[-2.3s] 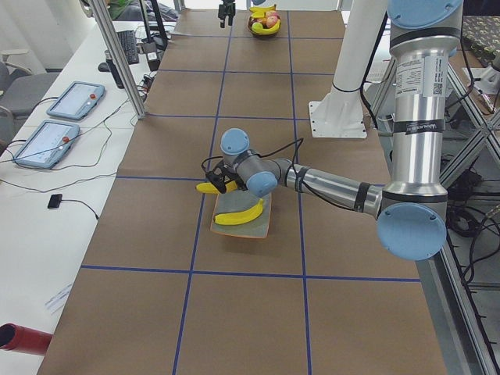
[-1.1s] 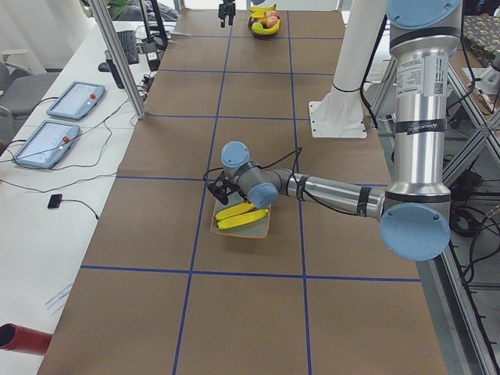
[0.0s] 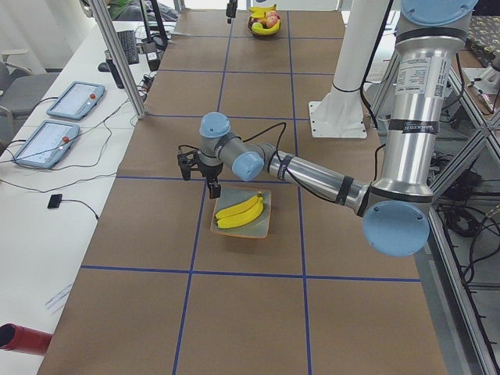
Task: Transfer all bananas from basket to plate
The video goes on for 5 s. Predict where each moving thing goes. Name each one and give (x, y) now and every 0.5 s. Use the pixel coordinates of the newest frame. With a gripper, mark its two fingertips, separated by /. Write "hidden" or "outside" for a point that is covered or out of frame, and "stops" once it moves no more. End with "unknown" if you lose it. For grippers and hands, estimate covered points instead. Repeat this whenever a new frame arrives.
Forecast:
robot's left gripper: (213, 197)/(206, 177) (206, 201)/(204, 181) (203, 206)/(204, 186) (201, 207)/(203, 188) (201, 207)/(204, 187) (202, 203)/(205, 183) (203, 202)/(205, 182) stops
robot's right gripper: (229, 24)/(233, 19) (235, 25)/(237, 18) (237, 22)/(239, 14) (238, 18)/(240, 11) (243, 15)/(243, 8) (250, 11)/(249, 5) (253, 5)/outside (256, 4)/outside (260, 3)/outside (262, 3)/outside (254, 2)/outside

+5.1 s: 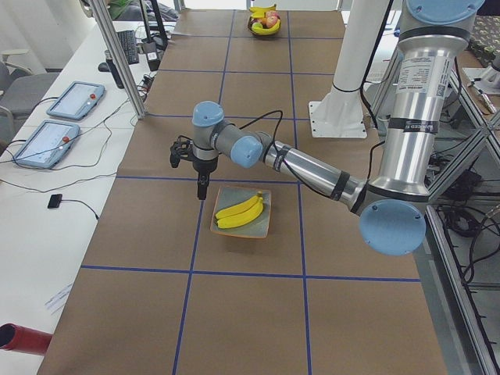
robot's right gripper: (252, 1)/outside (249, 1)/outside (247, 1)/outside (248, 2)/outside (250, 6)/outside (253, 11)/(252, 3) (253, 13)/(253, 4) (253, 13)/(253, 4) (253, 14)/(253, 6) (254, 15)/(254, 8) (254, 15)/(254, 10)

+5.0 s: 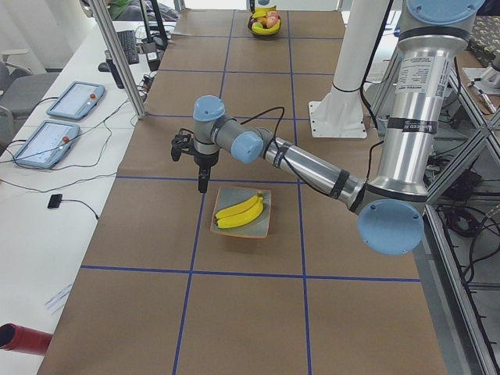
yellow banana: (263, 9) hidden hidden hidden hidden hidden hidden (242, 51) (253, 58) (263, 67) (265, 69)
robot's left gripper: (203, 192)/(206, 172) (203, 191)/(206, 171) (203, 191)/(207, 171) (204, 192)/(208, 172) (206, 193)/(209, 173) (205, 190)/(207, 170) (205, 166)/(205, 145) (212, 135)/(212, 114) (224, 118)/(226, 97) (236, 103)/(235, 81) (249, 91)/(246, 70)
robot's right gripper: (254, 15)/(254, 10) (251, 13)/(250, 8) (250, 7)/(249, 3) outside outside (210, 17)/(213, 14) (215, 37)/(218, 35) (225, 51)/(227, 49) (237, 60)/(238, 59) (245, 70)/(245, 69) (247, 73)/(248, 72)

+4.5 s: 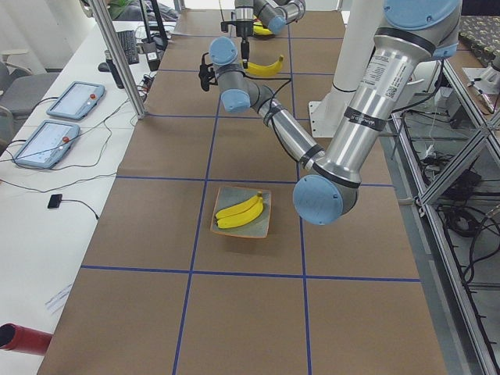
yellow banana: (264, 68) (265, 70) (265, 70) (265, 70) (265, 70) (265, 70) (265, 71) (264, 72) (259, 83) (245, 115) (235, 145)
robot's left gripper: (237, 101)/(235, 79) (250, 91)/(247, 70) (262, 86)/(260, 65) (270, 86)/(267, 66) (273, 85)/(271, 66) (274, 84)/(272, 69) (275, 82)/(274, 72) (276, 83)/(274, 74) (272, 90)/(270, 81) (261, 117)/(258, 108) (251, 150)/(246, 141)
robot's right gripper: (245, 70)/(246, 70) (247, 73)/(248, 72) (247, 73)/(248, 72) (247, 73)/(248, 72) (247, 72)/(248, 72) (247, 72)/(248, 72) (247, 71)/(248, 71) (244, 66)/(248, 67) (227, 53)/(233, 55) (219, 48)/(227, 49) (217, 48)/(225, 48)

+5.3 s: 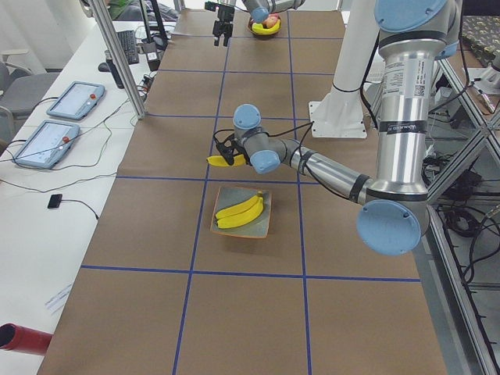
yellow banana: (230, 159) (228, 170) (227, 181) (229, 193) (234, 202) stops
robot's left gripper: (248, 162)/(242, 153) (242, 179)/(236, 171) (241, 188)/(235, 180) (244, 191)/(238, 183) (249, 197)/(236, 181) (242, 197)/(229, 180) (221, 204)/(214, 185) (208, 203)/(204, 183) (205, 198)/(201, 178) (203, 195)/(200, 175) (200, 192)/(196, 173)
robot's right gripper: (216, 47)/(224, 47) (216, 48)/(225, 48) (216, 48)/(224, 48) (216, 49)/(224, 49) (216, 49)/(224, 48) (214, 41)/(221, 40) (219, 32)/(223, 27) (236, 22)/(237, 14) (255, 22)/(253, 15) (262, 25)/(259, 19) (265, 28)/(262, 23)

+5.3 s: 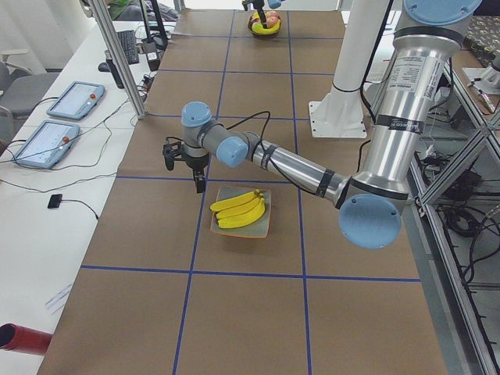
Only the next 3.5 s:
yellow banana: (267, 30) (267, 30) (265, 30) (262, 29) (262, 23) (262, 17) (251, 21) (237, 27)
robot's left gripper: (199, 191)/(195, 171) (198, 189)/(194, 170) (197, 188)/(194, 168) (197, 188)/(194, 168) (197, 188)/(194, 168) (197, 188)/(194, 168) (198, 186)/(195, 167) (199, 176)/(197, 156)
robot's right gripper: (266, 29)/(264, 25) (267, 31)/(265, 28) (266, 34)/(263, 31) (264, 35)/(262, 32) (262, 32)/(261, 30) (261, 21)/(260, 19) (244, 16)/(244, 15) (229, 25)/(231, 25)

